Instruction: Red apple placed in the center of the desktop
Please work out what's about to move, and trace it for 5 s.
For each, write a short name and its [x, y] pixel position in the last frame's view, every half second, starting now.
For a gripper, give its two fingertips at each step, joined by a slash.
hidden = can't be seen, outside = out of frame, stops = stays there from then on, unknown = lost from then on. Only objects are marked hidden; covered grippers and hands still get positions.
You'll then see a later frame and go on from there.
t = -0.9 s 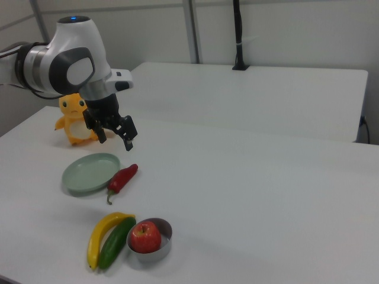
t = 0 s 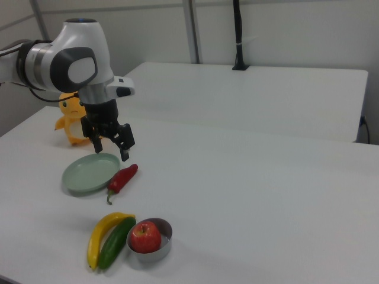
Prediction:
red apple: [146, 238] [146, 238] [146, 238] [146, 238] [146, 238] [147, 236] [148, 224] [150, 211] [159, 186] [165, 175] [165, 177]
gripper: [124, 159]/[100, 152] [141, 181]/[114, 176] [147, 211]/[120, 203] [161, 231]/[134, 224] [161, 236]/[134, 228] [157, 239]/[137, 233] [157, 238]/[137, 233] [160, 214]/[138, 210] [167, 175]/[148, 168] [173, 173]/[157, 166] [171, 178]/[156, 171]

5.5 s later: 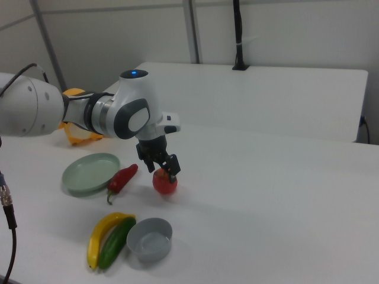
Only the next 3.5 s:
gripper: [171, 182]/[152, 173] [174, 173]/[155, 164] [174, 157]/[154, 148] [156, 147]/[135, 139] [137, 154]/[114, 148] [135, 152]/[111, 146] [134, 153]/[110, 148] [135, 155]/[111, 149]

